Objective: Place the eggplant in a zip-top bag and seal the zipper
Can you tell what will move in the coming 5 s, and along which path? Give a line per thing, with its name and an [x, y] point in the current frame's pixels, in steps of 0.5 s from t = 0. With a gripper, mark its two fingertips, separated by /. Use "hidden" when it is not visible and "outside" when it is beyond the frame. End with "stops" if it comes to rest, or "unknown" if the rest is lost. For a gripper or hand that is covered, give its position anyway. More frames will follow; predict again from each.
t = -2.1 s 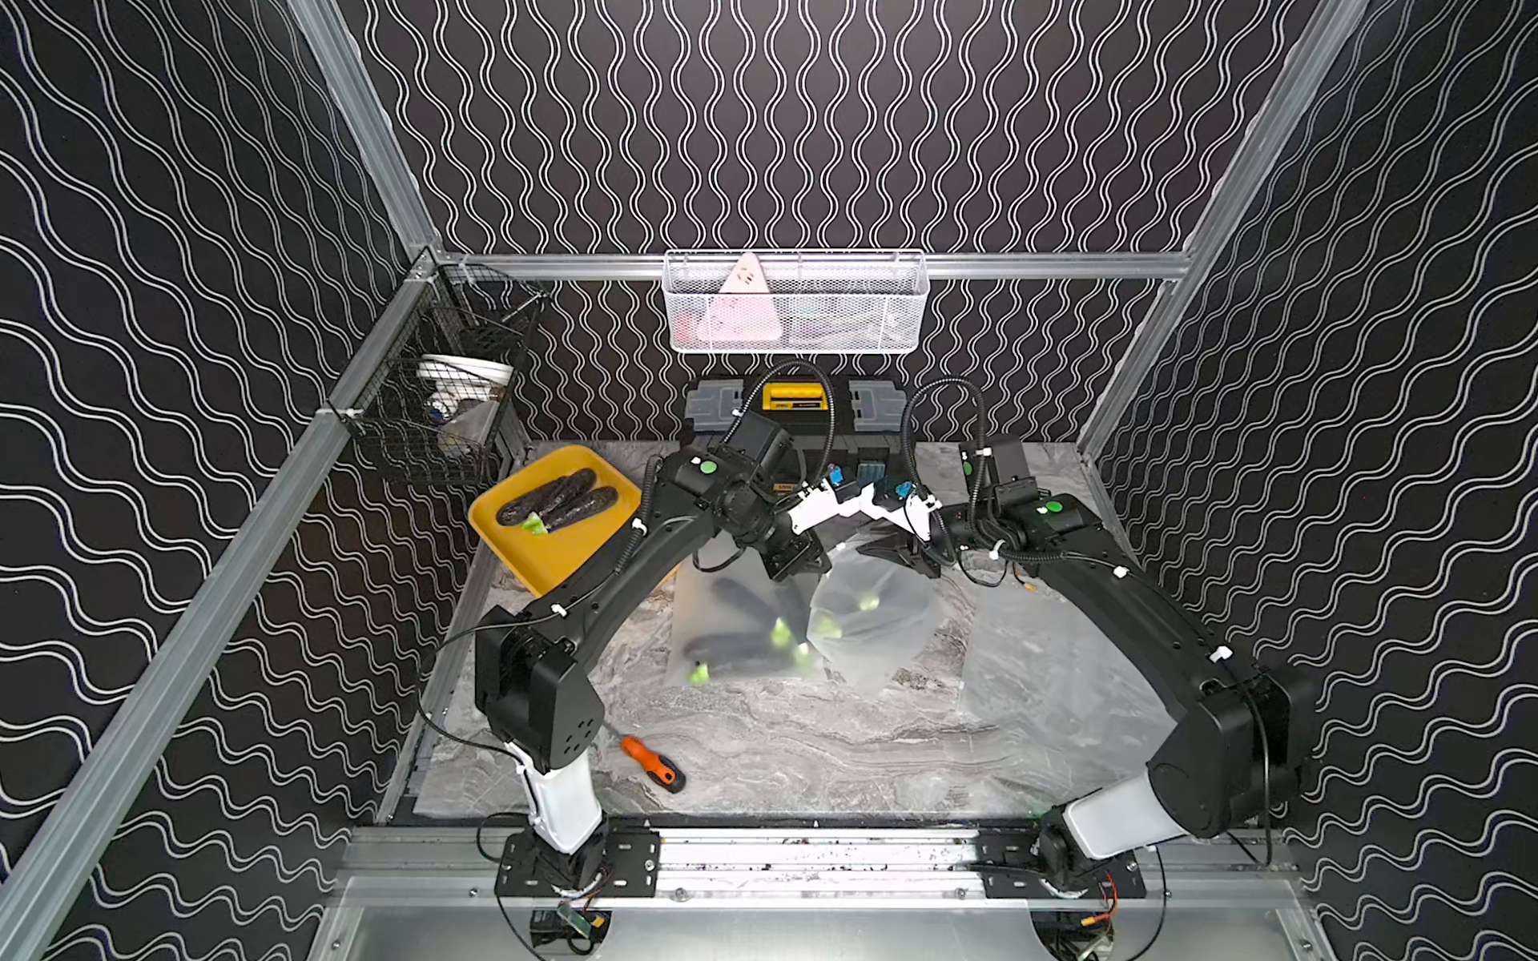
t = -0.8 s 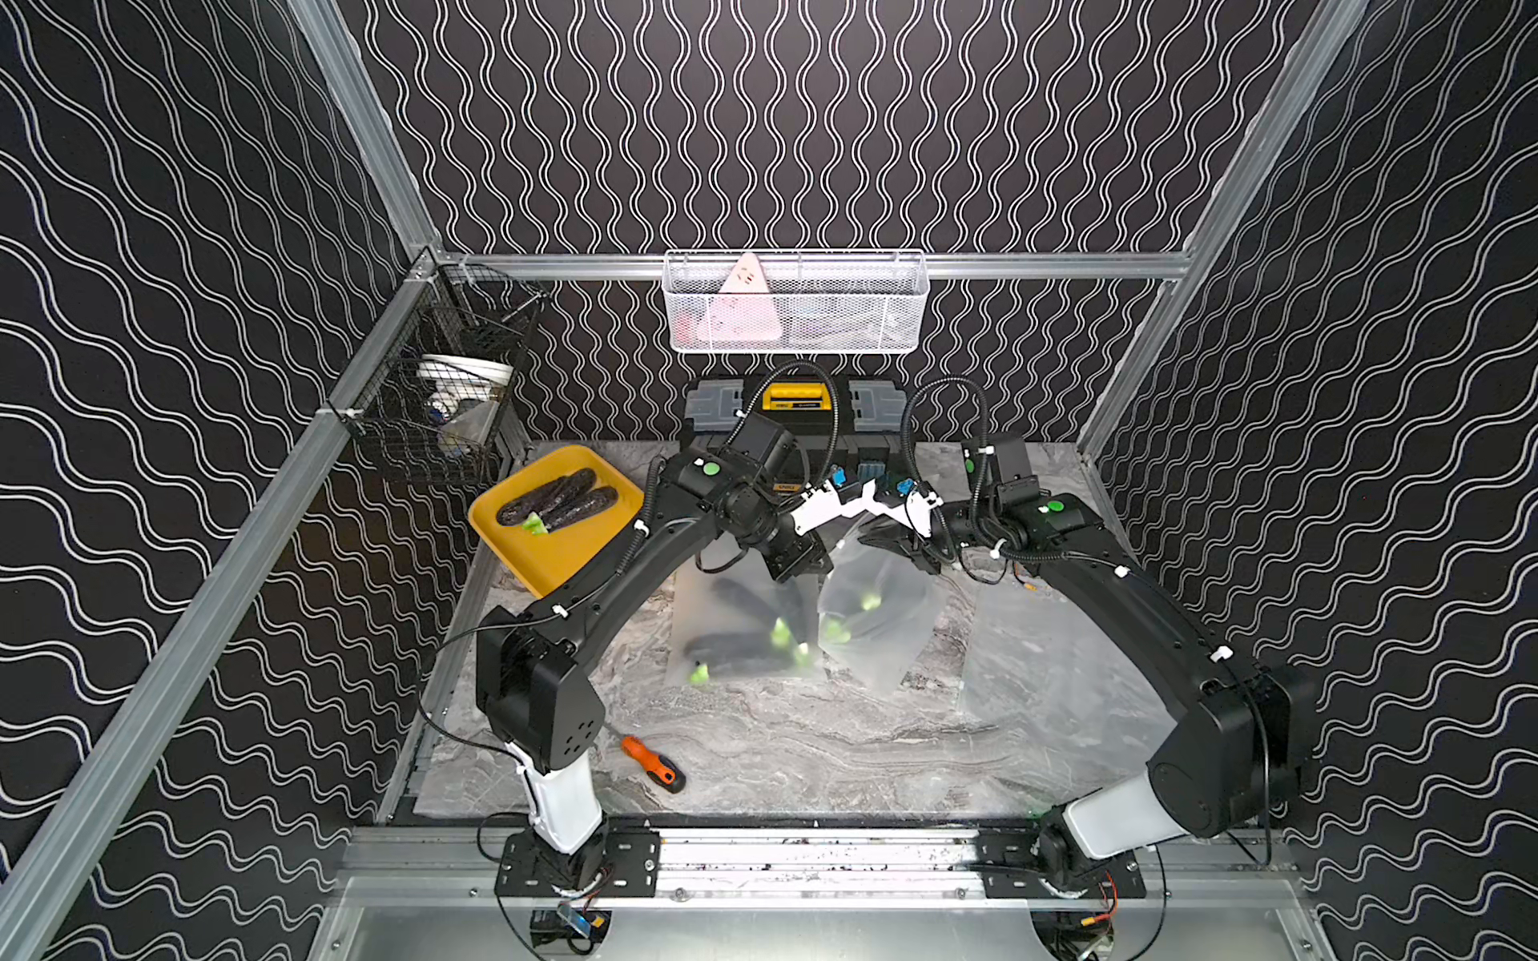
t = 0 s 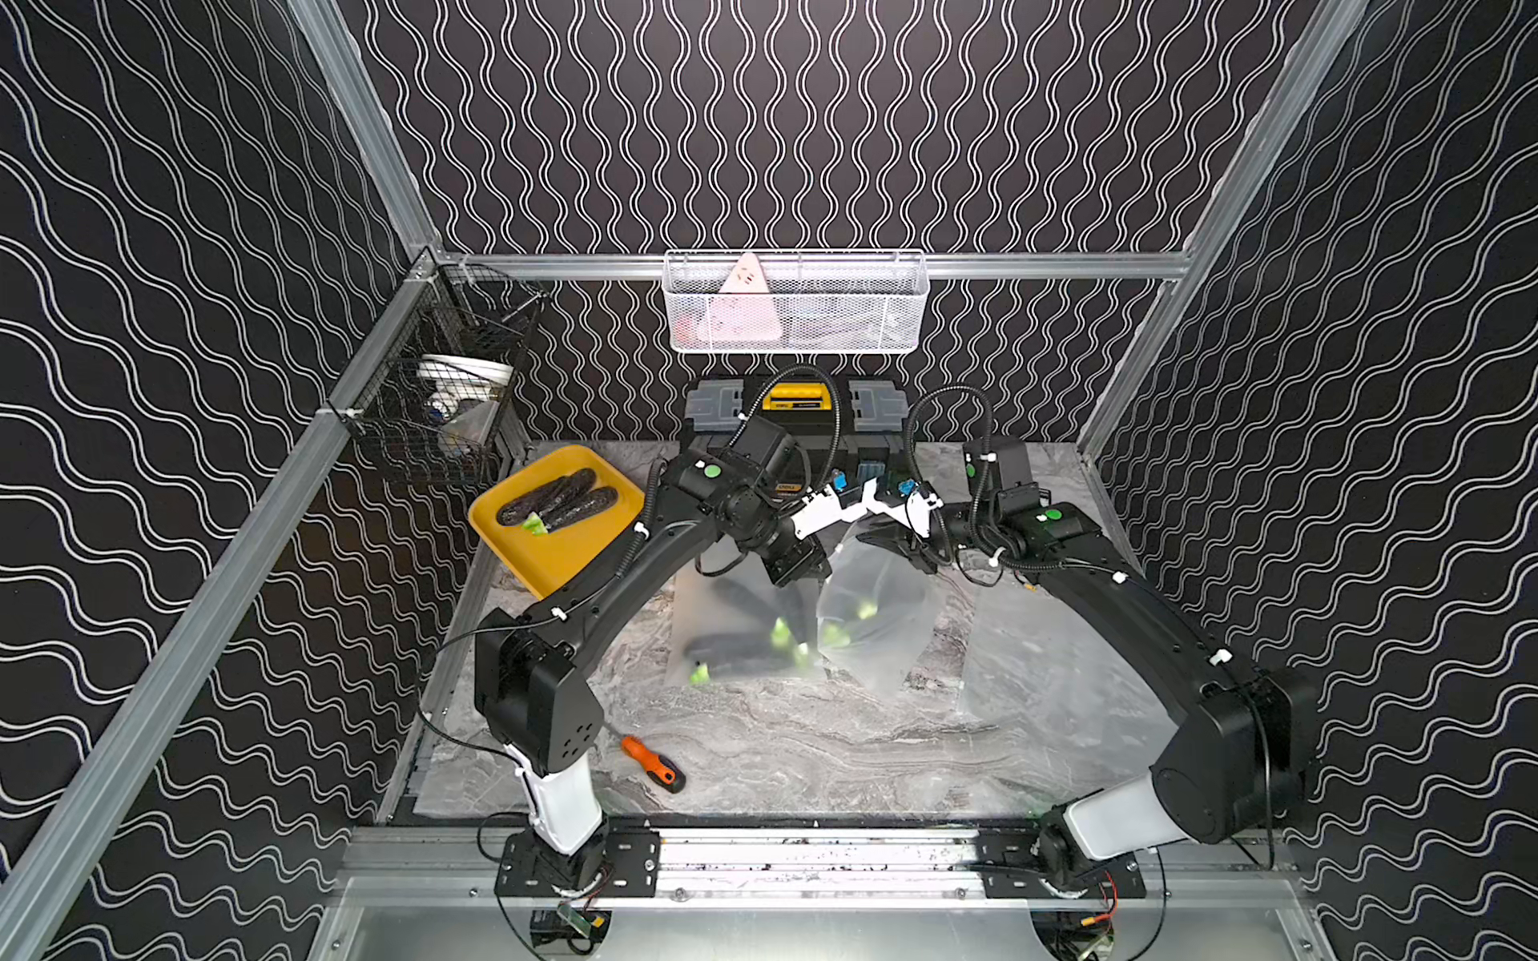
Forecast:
empty translucent zip-top bag: [1062, 658] [1062, 658] [1062, 658] [1062, 658] [1062, 658] [1062, 658] [1062, 658] [1062, 658] [1068, 664] [1082, 679] [1089, 693]
robot's left gripper: [830, 574]/[831, 575] [833, 571]/[833, 572] [825, 559]/[835, 574] [834, 549]/[835, 550] [844, 557]/[845, 559] [844, 564]/[845, 565] [843, 563]/[844, 564] [842, 555]/[843, 557] [833, 552]/[834, 553] [832, 541]/[832, 543] [823, 533]/[824, 534]
robot's right gripper: [858, 537]/[860, 526] [868, 543]/[868, 543] [876, 540]/[876, 539] [870, 539]/[871, 538] [857, 542]/[863, 517] [849, 551]/[852, 524] [843, 553]/[844, 538] [850, 547]/[850, 543] [875, 549]/[876, 546] [919, 538]/[920, 535] [952, 536]/[953, 534]

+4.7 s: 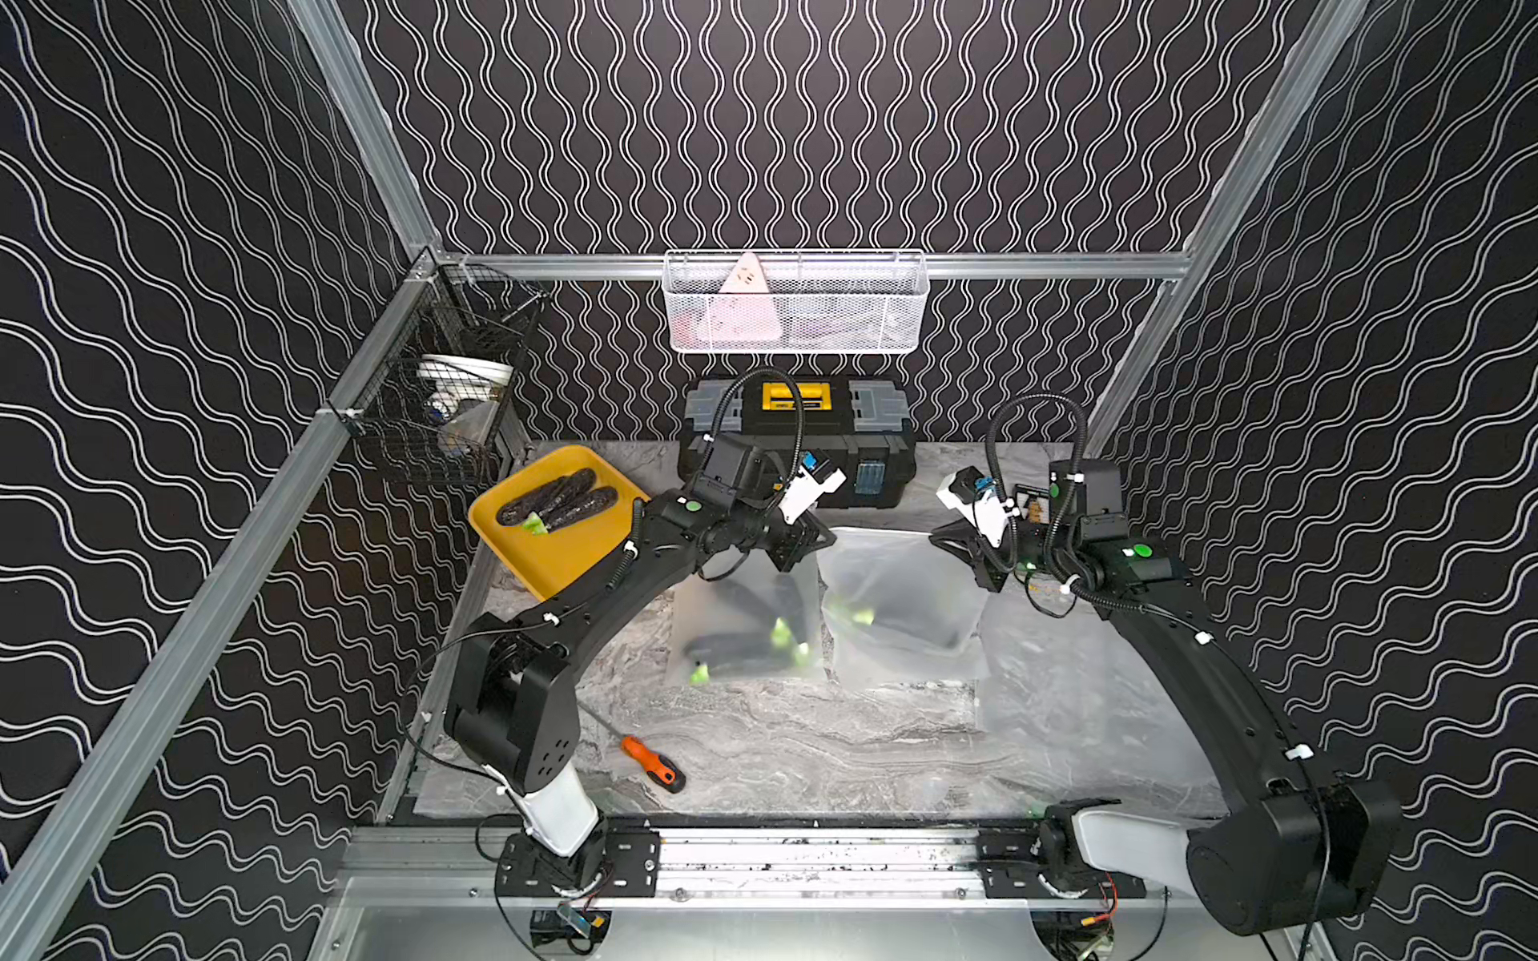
zip-top bag with eggplants: [901, 605] [892, 598] [889, 594] [891, 588] [875, 562] [865, 560] [871, 572] [877, 584] [882, 597] stops
robot's left gripper: [830, 538]/[831, 539] [816, 530]/[817, 531] [814, 529]/[815, 530] [813, 523]/[814, 524] [796, 491]/[815, 500] [763, 505]/[793, 514] [803, 553]/[832, 560] [801, 582]/[831, 587] [829, 574]/[859, 581] [816, 636]/[840, 641] [809, 614]/[835, 618]
robot's right gripper: [935, 537]/[936, 534] [955, 534]/[957, 532] [965, 532]/[967, 530] [970, 525]/[986, 512] [963, 517]/[988, 505] [904, 556]/[927, 549] [886, 617]/[908, 615] [855, 649]/[875, 649] [916, 586]/[937, 593] [910, 613]/[929, 619] [908, 598]/[930, 604]

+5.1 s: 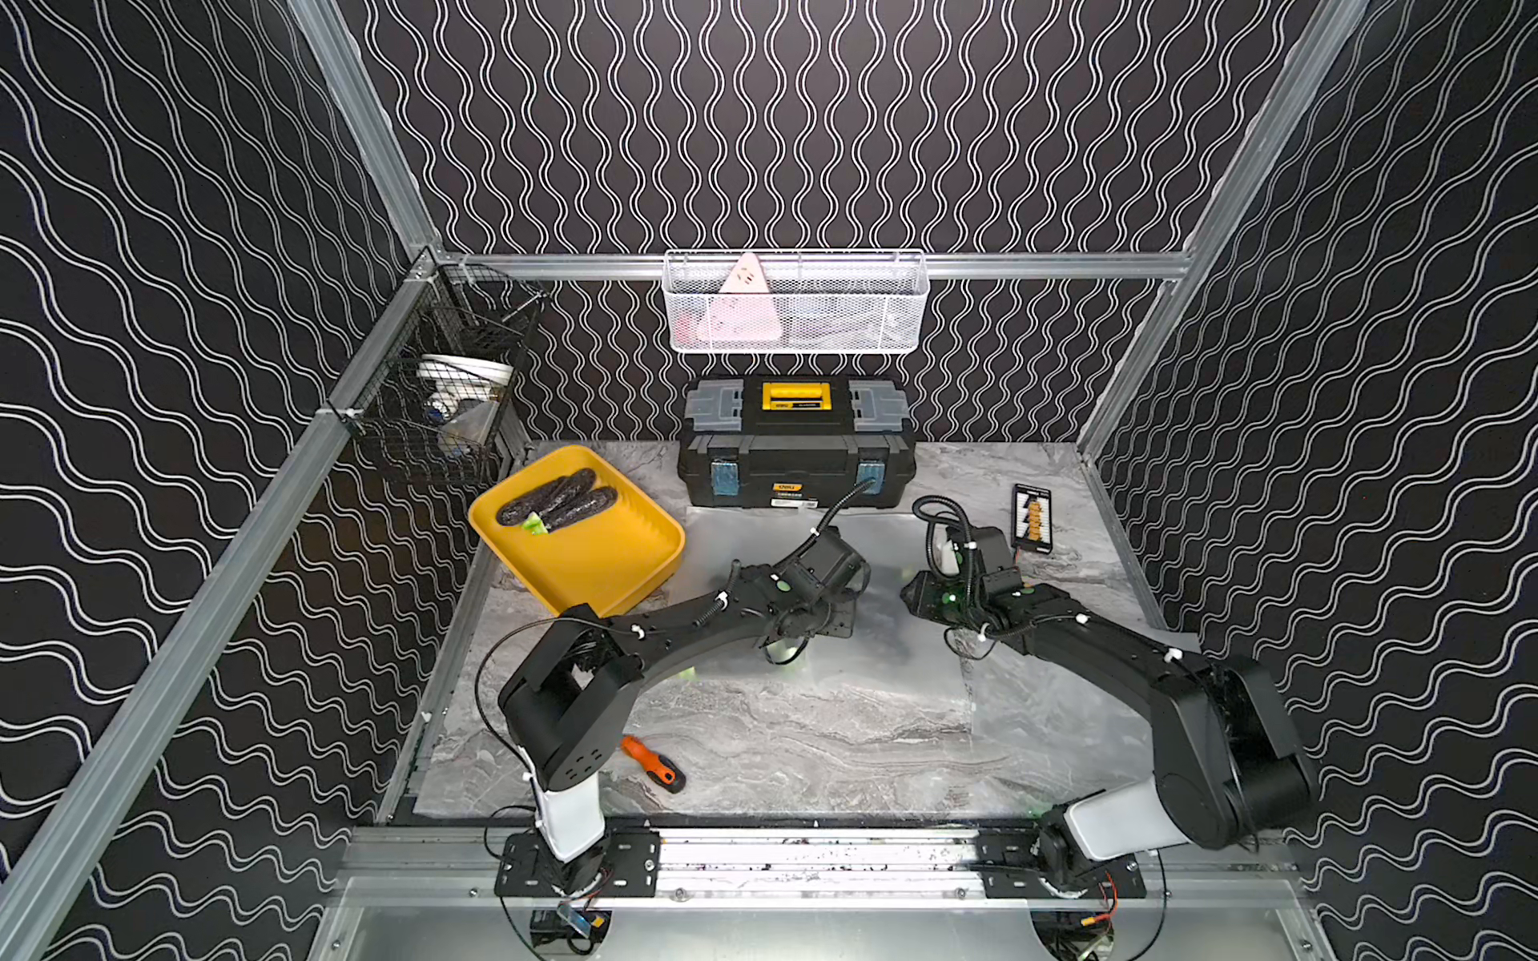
empty translucent zip-top bag: [1089, 702] [1089, 702] [1089, 702] [1087, 700] [1084, 697] [1081, 696] [1079, 693] [1065, 683] [1028, 664] [978, 644] [980, 639]
robot's left gripper: [822, 610]/[849, 614] [816, 628]/[846, 630] [835, 618]/[863, 620] [835, 592]/[867, 595] [826, 597]/[859, 601] [823, 602]/[855, 605] [823, 602]/[855, 606] [836, 607]/[868, 612] [895, 648]/[922, 650] [887, 635]/[897, 634] [895, 642]/[897, 641]
robot's right gripper: [902, 594]/[921, 600] [868, 623]/[887, 629] [883, 586]/[904, 594] [905, 574]/[930, 584] [980, 631]/[1007, 643] [986, 650]/[1001, 658] [978, 644]/[1000, 654] [988, 637]/[989, 638] [936, 621]/[936, 621] [910, 601]/[912, 602] [902, 606]/[906, 609]

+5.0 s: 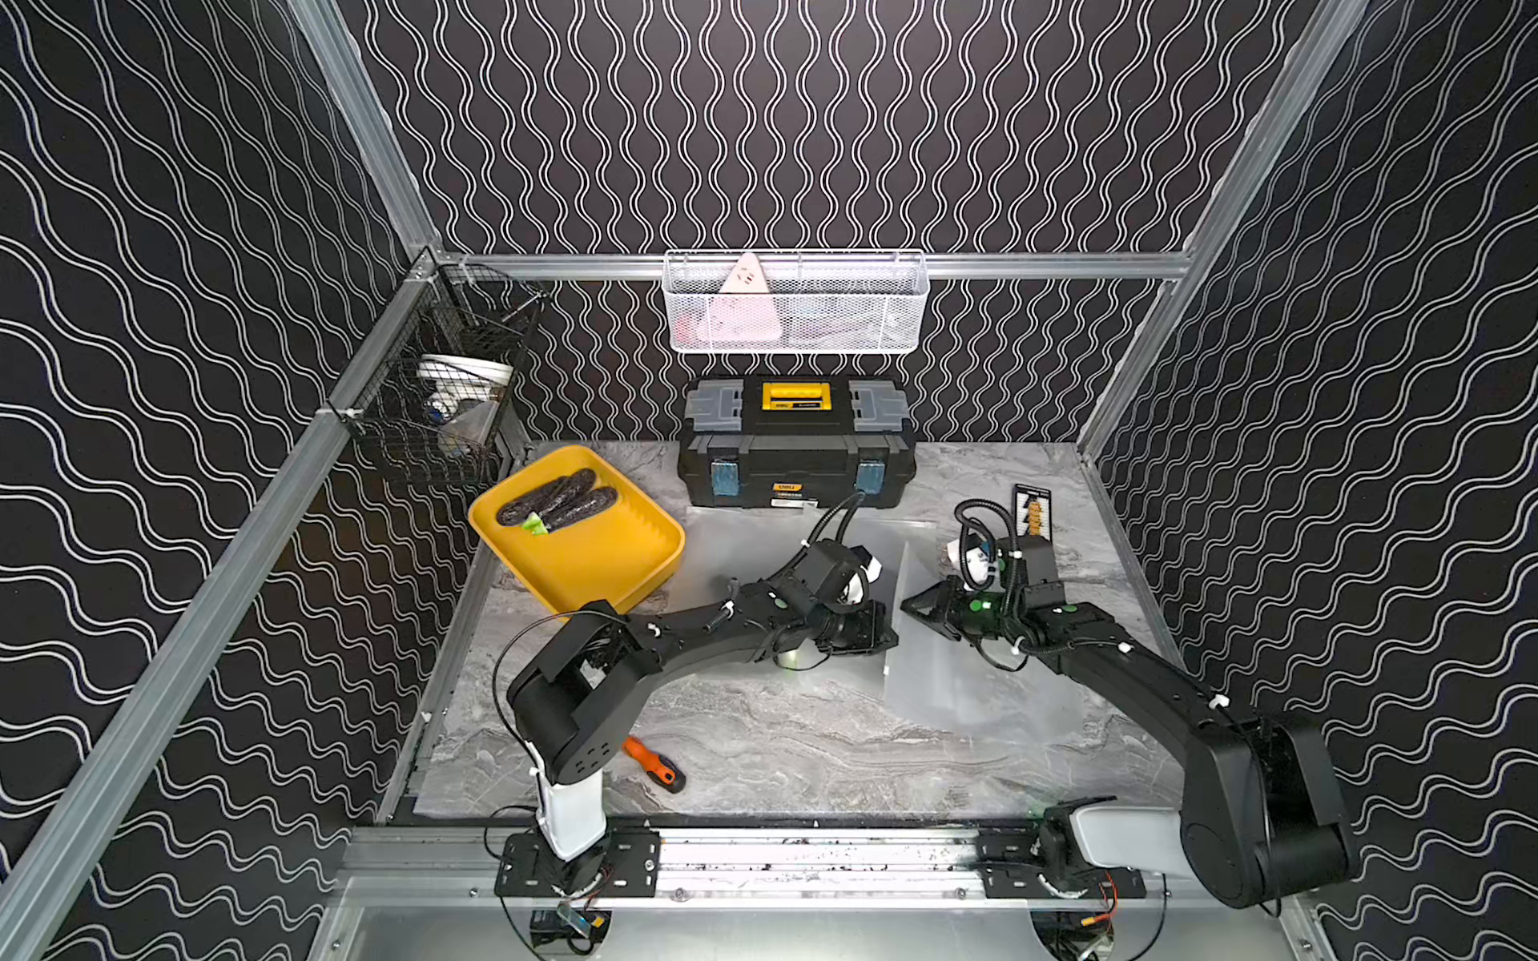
robot's left gripper: [895, 642]/[897, 641] [899, 646]/[900, 646] [891, 646]/[893, 646] [863, 633]/[876, 633] [861, 626]/[872, 624] [866, 630]/[874, 629] [868, 631]/[877, 629] [869, 632]/[870, 632] [874, 636]/[876, 636] [876, 635]/[878, 635] [856, 626]/[857, 626]
robot's right gripper: [902, 606]/[906, 609] [900, 596]/[911, 604] [900, 607]/[902, 609] [887, 606]/[889, 608] [881, 605]/[883, 606] [877, 604]/[879, 605] [870, 605]/[872, 607] [875, 614]/[878, 615] [871, 613]/[879, 616] [882, 630]/[886, 631] [902, 628]/[902, 629]

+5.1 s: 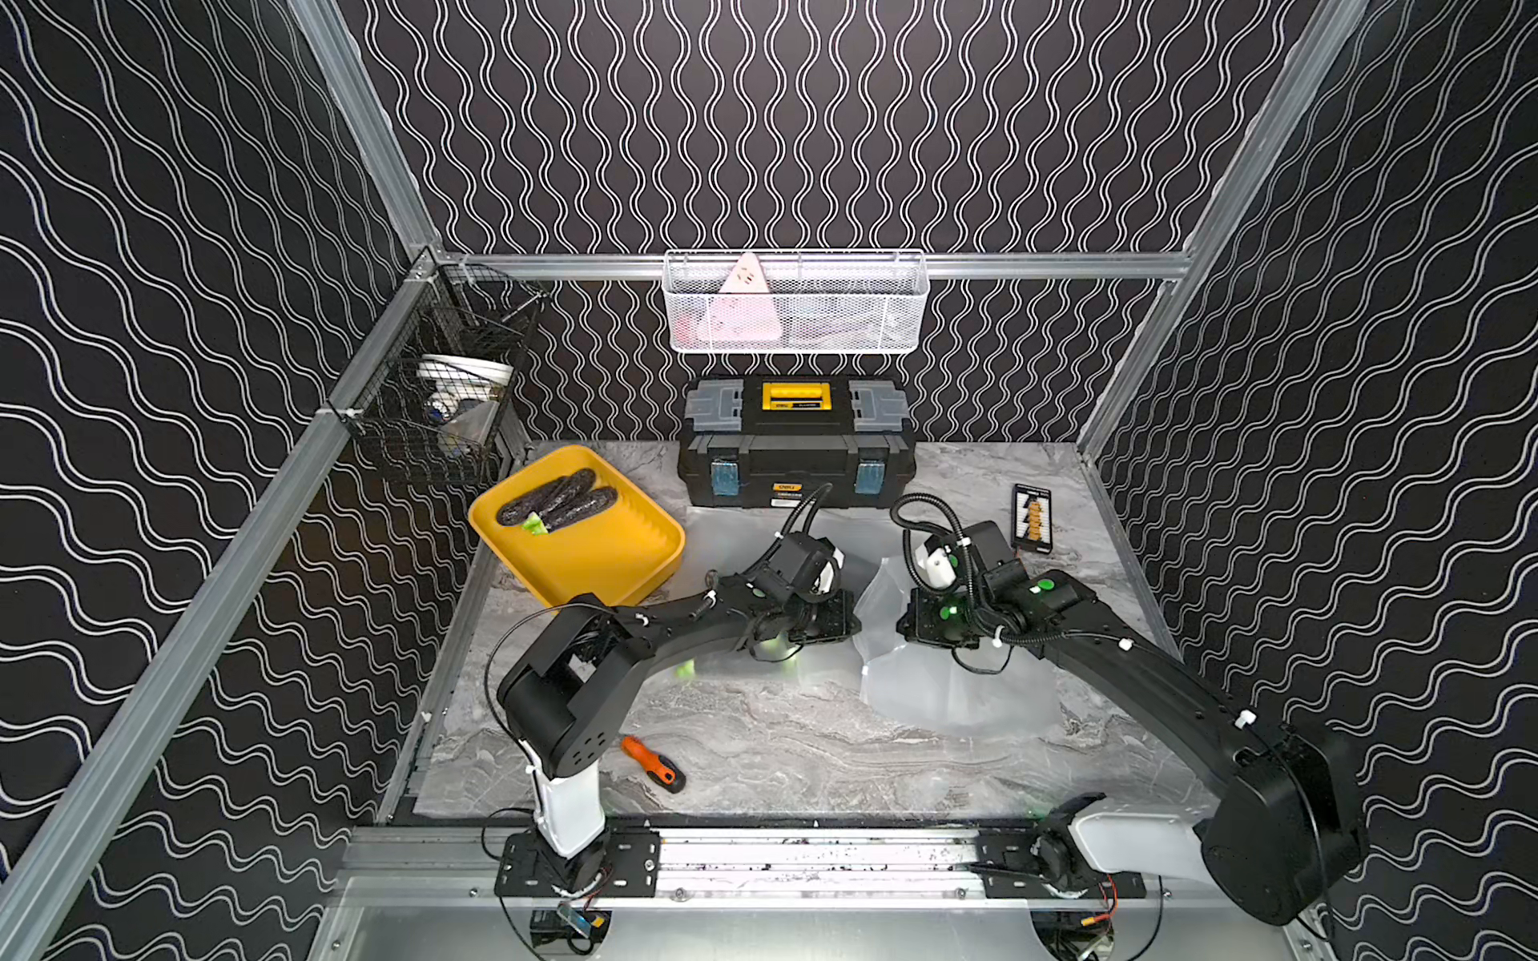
dark purple eggplant: [562, 497] [562, 497] [562, 497] [562, 497] hidden hidden hidden hidden [630, 488] hidden hidden
dark purple eggplant: [531, 502] [531, 502] [531, 502] [531, 502] [531, 505] [533, 503] [552, 497] [582, 488] [600, 483] stops
robot's left gripper: [859, 628]/[860, 628] [849, 633]/[869, 629] [672, 534]/[704, 523] [588, 495]/[639, 489] [566, 507]/[615, 497] [607, 505]/[650, 490] [640, 509]/[654, 505] [651, 536]/[661, 534] [650, 568]/[682, 568] [625, 537]/[663, 518] [631, 541]/[654, 507]
robot's right gripper: [898, 627]/[899, 627] [895, 641]/[896, 641] [892, 634]/[892, 634] [869, 629]/[870, 629] [860, 636]/[861, 636] stops

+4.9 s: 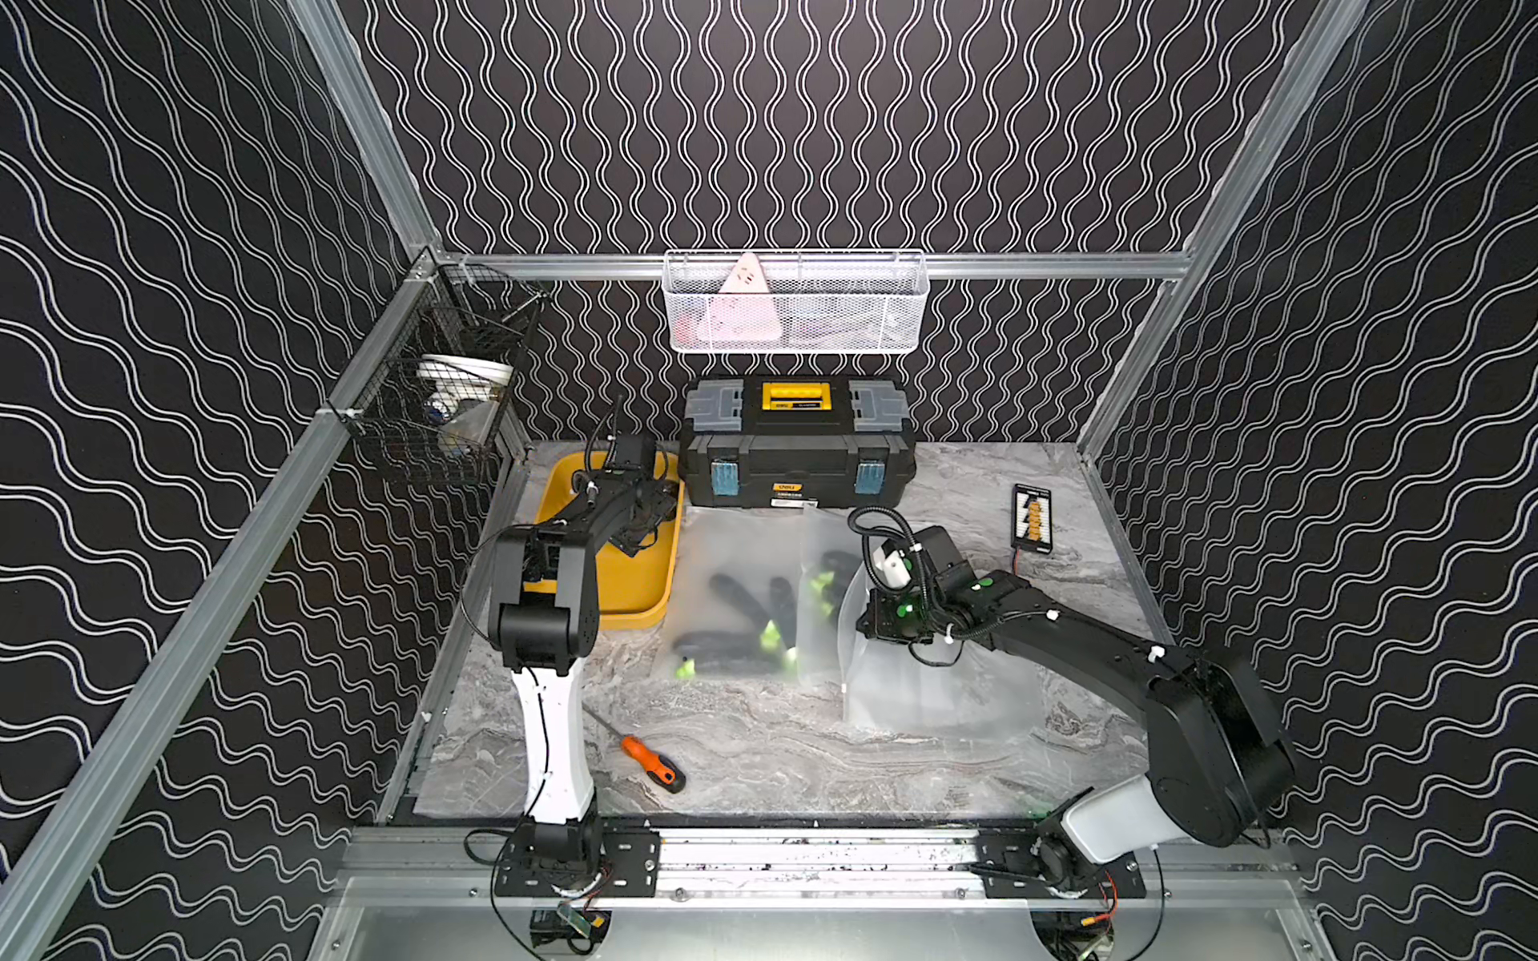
dark purple eggplant: hidden [630, 485] [631, 486] [633, 487] [634, 488] [638, 502] [680, 513] [765, 540] [809, 571] [826, 588] [841, 579]
robot's left gripper: [630, 541]/[656, 510] [626, 536]/[642, 500] [628, 526]/[643, 489] [631, 525]/[643, 491] [635, 518]/[642, 498] [630, 521]/[638, 501] [672, 508]/[685, 490] [768, 567]/[789, 555] [802, 584]/[824, 573] [811, 590]/[835, 584] [828, 598]/[856, 595]

